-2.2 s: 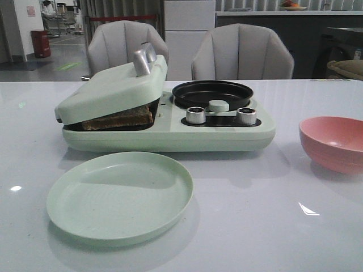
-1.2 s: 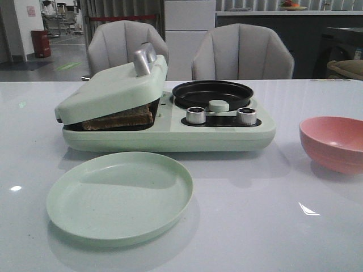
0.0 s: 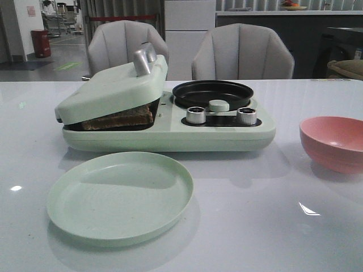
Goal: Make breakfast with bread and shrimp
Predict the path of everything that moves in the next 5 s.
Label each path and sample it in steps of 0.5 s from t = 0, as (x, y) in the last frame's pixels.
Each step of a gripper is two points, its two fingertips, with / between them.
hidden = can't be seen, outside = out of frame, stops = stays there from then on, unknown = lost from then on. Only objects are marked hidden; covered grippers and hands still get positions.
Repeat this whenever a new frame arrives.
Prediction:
pink bowl: (340, 144) (340, 144) (340, 144) (337, 141) (328, 131) (301, 101) (247, 46) (220, 33) (212, 45) (208, 48) (223, 22)
orange shrimp: hidden hidden hidden hidden hidden hidden (216, 40) (213, 52) (210, 70) (217, 89) (220, 100)
robot's right gripper: outside outside outside (361, 143)/outside outside (345, 103)/(356, 106) (259, 37)/(268, 39) (255, 20)/(265, 20) (227, 31)/(235, 27) (221, 29)/(227, 20) (246, 16)/(255, 15)

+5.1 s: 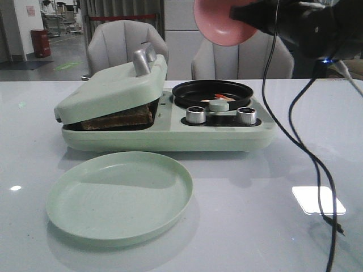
pink bowl: (227, 15) (241, 12) (304, 63) (324, 118) (323, 137) (325, 138) stops
robot's right gripper: (250, 13)/(259, 14) (265, 10)/(275, 13) (340, 63)/(352, 65) (361, 118)/outside (353, 142)/outside (359, 91)/outside outside outside outside stops

